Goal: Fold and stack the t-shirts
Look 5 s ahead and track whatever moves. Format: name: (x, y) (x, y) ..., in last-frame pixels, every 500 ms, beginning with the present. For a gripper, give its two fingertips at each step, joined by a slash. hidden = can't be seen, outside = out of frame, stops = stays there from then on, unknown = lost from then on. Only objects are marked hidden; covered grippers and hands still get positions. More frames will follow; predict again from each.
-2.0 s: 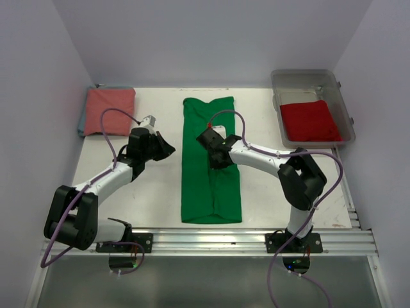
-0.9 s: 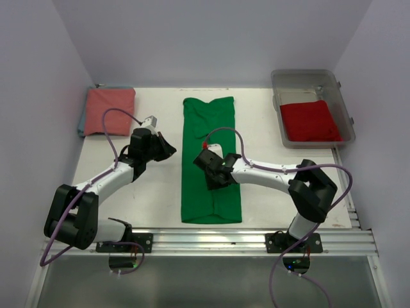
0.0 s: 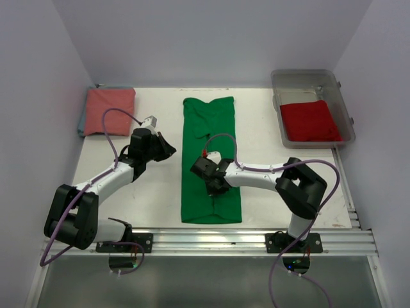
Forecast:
green t-shirt: (210, 162) (209, 164) (206, 167) (206, 167) (206, 167) (206, 167) (206, 165) (207, 156) (207, 146) (208, 139) (208, 136)
robot's left gripper: (175, 150)/(175, 150) (175, 150)/(175, 150) (175, 151)/(175, 151) (177, 160)/(177, 160) (171, 213)/(178, 211) (176, 224)/(183, 221) (179, 221)/(179, 221) (180, 184)/(180, 184) (184, 155)/(184, 155) (184, 147)/(184, 147) (170, 106)/(186, 102)
robot's right gripper: (214, 193)/(215, 192) (212, 196)/(212, 196) (201, 203)/(208, 200) (207, 191)/(222, 188) (229, 218)/(243, 219) (225, 222)/(235, 224) (228, 223)/(228, 223) (225, 189)/(225, 189) (230, 161)/(230, 161) (227, 150)/(227, 150) (227, 110)/(247, 115)

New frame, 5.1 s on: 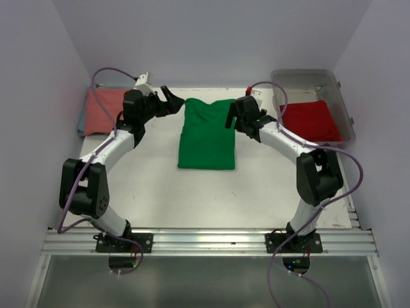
green t-shirt: (208, 136) (208, 136) (208, 136) (208, 137) (209, 151) (209, 160) (208, 151) (208, 136) (208, 133) (207, 134) (204, 135)
robot's left gripper: (168, 104)/(184, 101) (170, 155)/(185, 151) (180, 165)/(190, 161) (187, 167)/(188, 167) (185, 181)/(185, 181) (182, 164)/(182, 164) (185, 138)/(185, 138) (173, 108)/(185, 102) (168, 115)/(182, 111) (179, 136)/(190, 132) (196, 136)/(206, 135)
robot's right gripper: (230, 123)/(250, 127) (229, 153)/(246, 156) (227, 164)/(238, 168) (232, 167)/(232, 167) (230, 180)/(230, 180) (240, 165)/(240, 165) (238, 139)/(238, 139) (224, 105)/(243, 109) (228, 129)/(248, 132) (223, 136)/(239, 141) (215, 137)/(216, 137)

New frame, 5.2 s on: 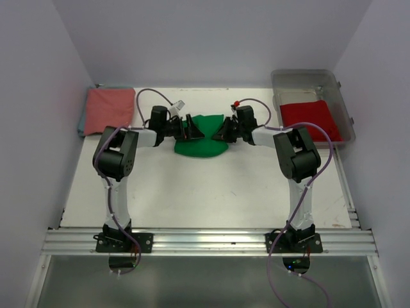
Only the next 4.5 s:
green t-shirt: (202, 136) (199, 138) (202, 139) (188, 129) (145, 94) (118, 97) (112, 107) (113, 108) (109, 108) (109, 108)
robot's left gripper: (193, 138)/(204, 136) (185, 140)/(198, 137) (198, 142)/(199, 142) (186, 130)/(186, 129) (144, 99)/(145, 99) (111, 84)/(111, 83) (108, 117)/(108, 115) (103, 125)/(105, 106) (147, 115)/(156, 105) (190, 142)/(204, 149)
robot's right gripper: (213, 139)/(213, 139) (212, 140)/(212, 140) (212, 141)/(212, 141) (208, 139)/(218, 142) (216, 151)/(228, 153) (221, 159)/(233, 160) (224, 165)/(236, 166) (223, 165)/(236, 166) (234, 155)/(250, 156) (255, 135)/(278, 138)

